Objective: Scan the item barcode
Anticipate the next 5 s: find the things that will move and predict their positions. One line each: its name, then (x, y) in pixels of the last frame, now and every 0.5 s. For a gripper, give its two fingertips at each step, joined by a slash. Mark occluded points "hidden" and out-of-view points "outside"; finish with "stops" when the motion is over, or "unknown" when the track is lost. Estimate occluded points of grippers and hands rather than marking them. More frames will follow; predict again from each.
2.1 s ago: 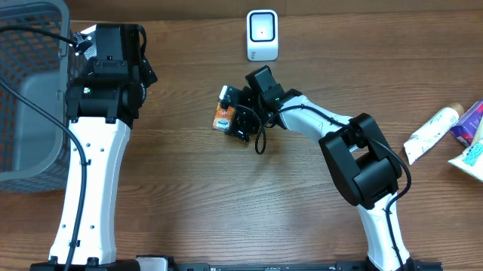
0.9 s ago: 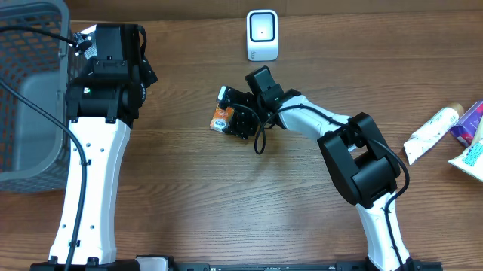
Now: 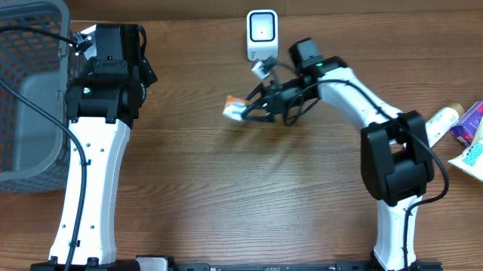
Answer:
orange tissue pack: (235, 108) (235, 102) (231, 71) (219, 119) (252, 156) (252, 156) (252, 156) (252, 156) (252, 156) (252, 156) (251, 161)
robot's right gripper: (242, 118)/(240, 107) (245, 111)/(238, 97) (243, 75)/(236, 55) (243, 74)/(237, 64) (225, 138)/(248, 131) (240, 123)/(273, 113) (245, 119)/(280, 132) (243, 145)/(278, 153) (234, 148)/(268, 157) (236, 154)/(268, 164) (241, 161)/(263, 168)

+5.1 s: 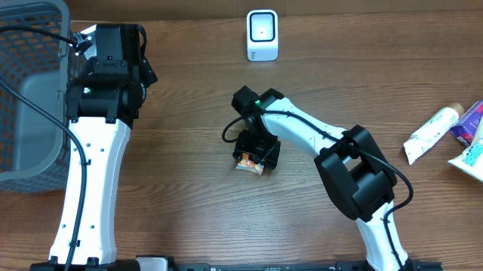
orange tissue pack: (251, 163) (246, 167) (244, 136) (236, 101) (228, 71) (231, 71) (223, 55) (229, 9) (240, 5) (257, 4) (258, 15)
robot's right gripper: (239, 165)/(261, 172) (236, 165)/(254, 175) (245, 138)/(244, 139) (236, 105)/(228, 88) (231, 86)/(223, 63) (233, 85)/(227, 63) (223, 60)/(224, 49) (226, 7)/(234, 16) outside/(238, 11) outside/(253, 10) (261, 3)/(256, 26)

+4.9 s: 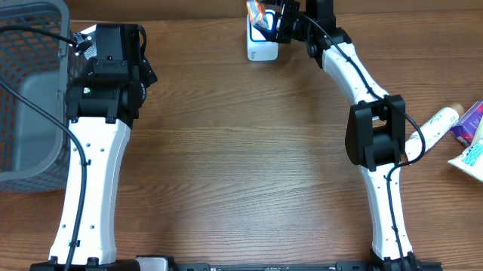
orange tissue pack: (257, 12) (263, 26) (261, 29) (263, 37) (331, 60) (446, 129) (452, 145) stops
robot's left gripper: (90, 88)/(131, 67) (90, 88)/(131, 67) (90, 88)/(131, 67) (90, 88)/(131, 67) (90, 88)/(131, 67) (90, 88)/(131, 67) (89, 78)/(130, 56) outside outside outside/(46, 86) outside/(55, 102)
robot's right gripper: (260, 3)/(256, 25) (261, 11)/(257, 35) (261, 29)/(260, 35) (260, 29)/(260, 30) (337, 58)/(337, 58) (451, 128)/(451, 129) outside outside outside outside outside

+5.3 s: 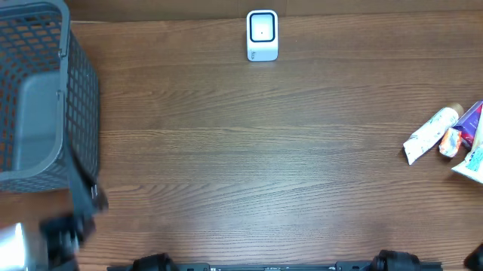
robot's left gripper: outside/(59, 144) outside/(69, 252) outside outside outside outside outside outside outside stops
robot's right gripper: outside outside outside outside (407, 171)/(462, 149) (404, 143)/(442, 143) (389, 144)/(417, 153) (384, 146)/(411, 156) (381, 146)/(408, 156) (372, 147)/(400, 154) (372, 149)/(413, 153)

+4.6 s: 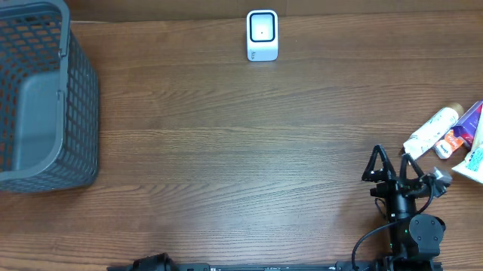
robot's left gripper: outside outside outside/(105, 254) (87, 200)/(151, 199) (138, 150)/(184, 159) (140, 157)/(180, 156) (135, 160)/(175, 157) stops
robot's right gripper: (376, 146)/(404, 155) (372, 149)/(413, 152) stops

